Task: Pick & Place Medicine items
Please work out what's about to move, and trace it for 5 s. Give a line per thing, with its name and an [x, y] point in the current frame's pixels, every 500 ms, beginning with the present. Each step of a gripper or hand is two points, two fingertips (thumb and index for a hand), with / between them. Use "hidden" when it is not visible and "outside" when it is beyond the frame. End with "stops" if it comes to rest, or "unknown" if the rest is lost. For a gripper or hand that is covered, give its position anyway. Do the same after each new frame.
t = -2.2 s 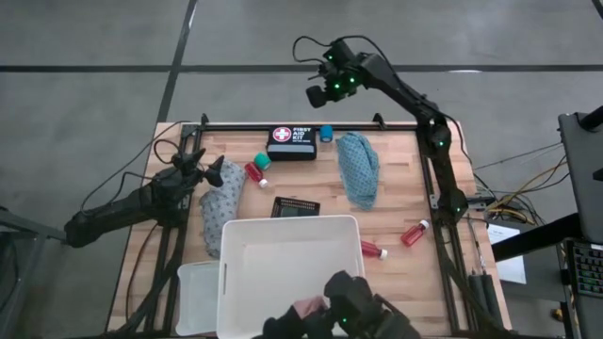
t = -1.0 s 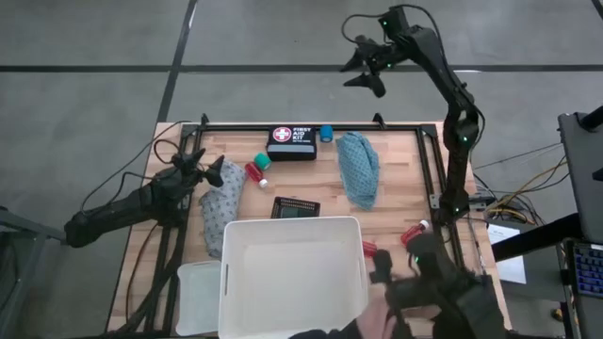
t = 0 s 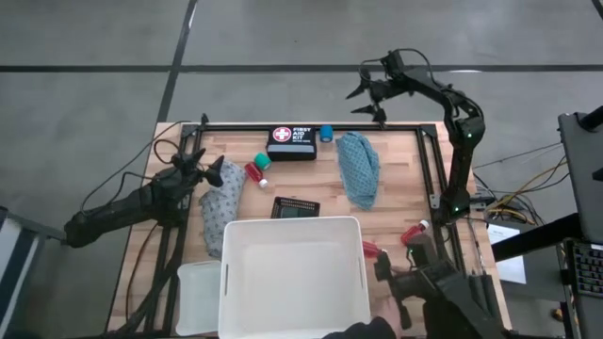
white plastic bin: [293, 279] [293, 279] [293, 279] [293, 279] [292, 279] [287, 279] [280, 281] [279, 281] [278, 281] [276, 281] [273, 281]
human hand: [401, 315]/[391, 297] [397, 311]/[386, 297] [393, 307]/[380, 297] [389, 303]/[375, 298] [387, 313]/[374, 306] [387, 321]/[376, 314] [387, 327]/[380, 318] [387, 330]/[384, 321] [387, 333]/[388, 323] stops
robot's right gripper: [350, 111]/[345, 99] [348, 115]/[344, 104] [340, 116]/[338, 106] [340, 120]/[338, 112] [337, 129]/[335, 122] [334, 134]/[331, 126] [330, 137]/[327, 128] [329, 140]/[326, 132] [337, 152]/[334, 145] [338, 153]/[334, 147] [337, 147]/[333, 139]

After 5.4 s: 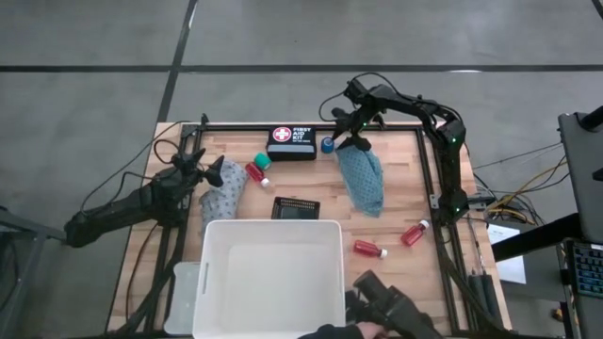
blue bandage roll: [327, 145] [327, 145] [327, 145] [327, 145] [328, 145] [327, 139] [327, 143] [328, 150] [335, 145] [336, 152] [330, 167]
human hand: [384, 335]/[386, 328] [382, 336]/[384, 328] [380, 336]/[382, 329] [378, 336]/[381, 330] [378, 336]/[381, 330] [357, 335]/[363, 323] [338, 335]/[345, 324] [319, 336]/[328, 327] stops
robot's right gripper: [335, 150]/[330, 143] [330, 149]/[325, 141] [331, 150]/[327, 143] [329, 149]/[327, 145] [329, 147]/[328, 147] [329, 140]/[329, 140] [331, 147]/[331, 147] [331, 150]/[331, 150] [340, 145]/[340, 145] [340, 153]/[340, 153] [334, 168]/[334, 168]

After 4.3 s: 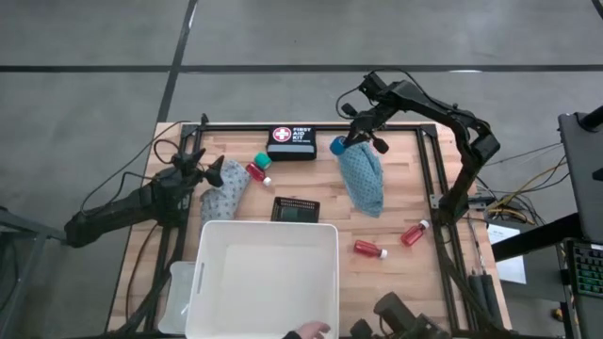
blue bandage roll: [338, 146] [332, 161] [326, 174] [317, 185] [312, 203] [307, 208] [302, 209] [299, 207] stops
robot's right gripper: [342, 148]/[342, 148] [336, 163]/[336, 163] [332, 175]/[332, 175] [325, 188]/[325, 188] [321, 207]/[321, 207] [313, 210]/[313, 210] [307, 213]/[307, 213] [303, 209]/[303, 209] [303, 206]/[303, 206] [304, 206]/[300, 202] [305, 208]/[298, 199]

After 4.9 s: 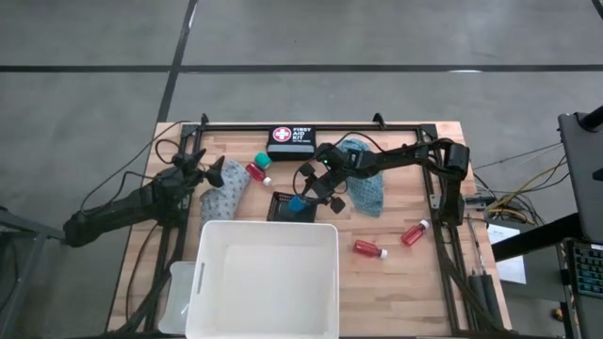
robot's right gripper: [305, 208]/[299, 200] [304, 205]/[297, 195] [304, 200]/[297, 190] [304, 193]/[298, 183] [317, 188]/[310, 178] [333, 184]/[326, 175] [339, 182]/[333, 175] [343, 170]/[339, 163] [358, 141]/[355, 135] [363, 123]/[361, 119] [361, 121]/[360, 118]

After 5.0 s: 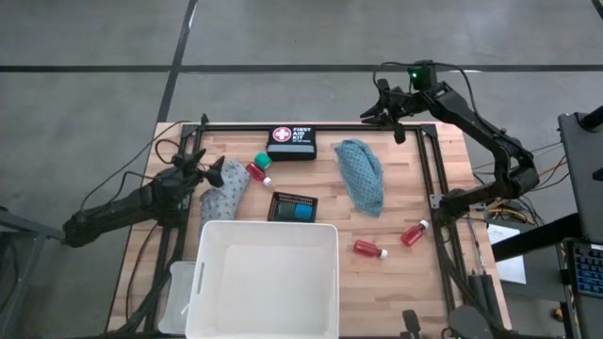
robot's left gripper: [206, 149]/[224, 156] [206, 149]/[224, 156] [222, 159]/[235, 174] [221, 159]/[235, 172] [224, 160]/[238, 170] [234, 154]/[244, 162] [239, 153]/[248, 162] [250, 168]/[255, 182] [262, 166]/[267, 181] [279, 167]/[285, 182] [260, 158]/[273, 168]

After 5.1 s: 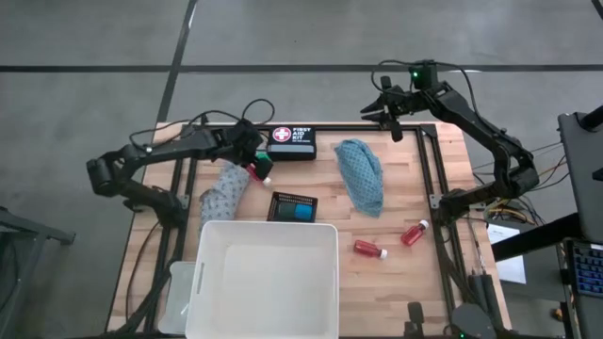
robot's left gripper: [257, 158]/[271, 168] [253, 154]/[267, 156] [252, 151]/[264, 159] [257, 152]/[269, 161] [257, 155]/[269, 165] [256, 155]/[268, 165] [257, 158]/[265, 165] [258, 157]/[264, 163] [257, 158]/[262, 162] stops

